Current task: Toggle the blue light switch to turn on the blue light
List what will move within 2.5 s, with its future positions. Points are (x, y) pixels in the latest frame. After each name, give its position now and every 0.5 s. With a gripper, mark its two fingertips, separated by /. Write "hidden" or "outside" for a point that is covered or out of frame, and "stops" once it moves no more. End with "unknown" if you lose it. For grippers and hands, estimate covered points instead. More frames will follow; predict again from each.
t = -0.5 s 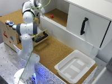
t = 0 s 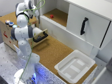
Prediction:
gripper: (37, 17)/(33, 15) (36, 18)/(30, 17) (32, 18)/(26, 19) (27, 20)/(20, 20) (20, 19)/(14, 19) (14, 18)/(7, 18)

